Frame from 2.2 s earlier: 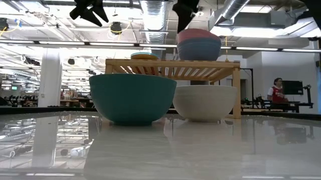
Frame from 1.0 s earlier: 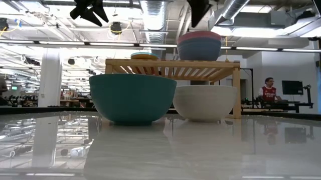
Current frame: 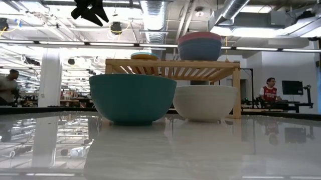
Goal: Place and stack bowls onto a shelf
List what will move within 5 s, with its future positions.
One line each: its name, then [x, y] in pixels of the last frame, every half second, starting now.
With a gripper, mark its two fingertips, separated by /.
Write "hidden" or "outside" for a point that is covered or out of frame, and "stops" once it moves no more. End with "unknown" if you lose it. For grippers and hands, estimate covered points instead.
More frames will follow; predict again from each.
white bowl: [205, 103] [205, 103] [205, 103] [206, 103] hidden hidden hidden [203, 14] [200, 29] [202, 30] [201, 37]
teal bowl: [133, 99] [133, 99] [133, 99] [133, 99] [110, 98] [82, 97] [65, 96] stops
robot's left gripper: [103, 26]/[108, 23] [101, 27]/[106, 24] [101, 27]/[106, 24] [105, 33]/[110, 30] stops
robot's right gripper: outside [244, 48]/[264, 51] [219, 87]/[240, 92] [228, 108]/[245, 110] [236, 103]/[236, 103] [238, 45]/[238, 46] outside [212, 29]/[212, 29] [211, 39]/[211, 40] [215, 40]/[216, 40] [212, 39]/[216, 41]

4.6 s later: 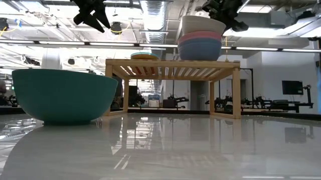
white bowl: [203, 30] [200, 39] [199, 39] [199, 39] [199, 40] stops
robot's left gripper: [104, 32]/[109, 29] [104, 32]/[109, 29] [104, 32]/[109, 29] [105, 32]/[110, 28] [108, 29]/[112, 26] [108, 29]/[113, 25] [111, 27]/[115, 22] [87, 22]/[84, 9] [65, 29]/[60, 13] [77, 32]/[79, 22] [80, 48]/[81, 44]
robot's right gripper: [215, 40]/[216, 40] [211, 38]/[216, 41] [208, 35]/[216, 40] [214, 11]/[219, 16] [220, 9]/[222, 13] [207, 28]/[210, 32] [209, 2]/[210, 7] outside/[208, 11] [200, 4]/[203, 19] outside/[216, 17] [230, 8]/[232, 26]

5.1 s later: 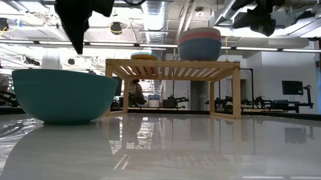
teal bowl: [65, 96] [65, 96] [60, 96] [91, 57] [140, 1] [149, 0] [158, 2] [162, 0] [162, 0] hidden hidden
robot's left gripper: [81, 53]/[80, 49] [54, 88]/[53, 83] [49, 99]/[51, 96] [82, 74]/[82, 74] [124, 7]/[124, 7] outside [150, 8]/[150, 8] outside outside outside outside
robot's right gripper: [232, 9]/[233, 27] [232, 11]/[234, 28] [232, 10]/[234, 28] [228, 18]/[231, 34] [225, 20]/[229, 35] [206, 1]/[209, 17] outside/[200, 5] outside outside outside outside

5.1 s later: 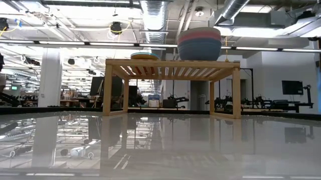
teal bowl: hidden [180, 0] [186, 6] [193, 12] [199, 18] [199, 24] [200, 30] [200, 31] [200, 32] stops
robot's right gripper: outside outside [205, 16]/[206, 16] [205, 26]/[207, 27] [204, 38]/[206, 39] [207, 39]/[209, 41] [203, 37]/[209, 42] [200, 35]/[208, 41] [200, 29]/[208, 37] [200, 28]/[208, 36] [219, 20]/[219, 20]

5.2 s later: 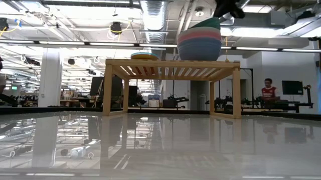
robot's left gripper: outside outside outside outside outside outside [89, 18]/outside [88, 42]/[79, 23] [88, 55]/[81, 38] stops
robot's right gripper: [214, 20]/[214, 20] [210, 29]/[210, 29] [206, 30]/[206, 30] outside outside outside [266, 6]/[262, 10] [260, 27]/[258, 30] [256, 45]/[254, 48] stops

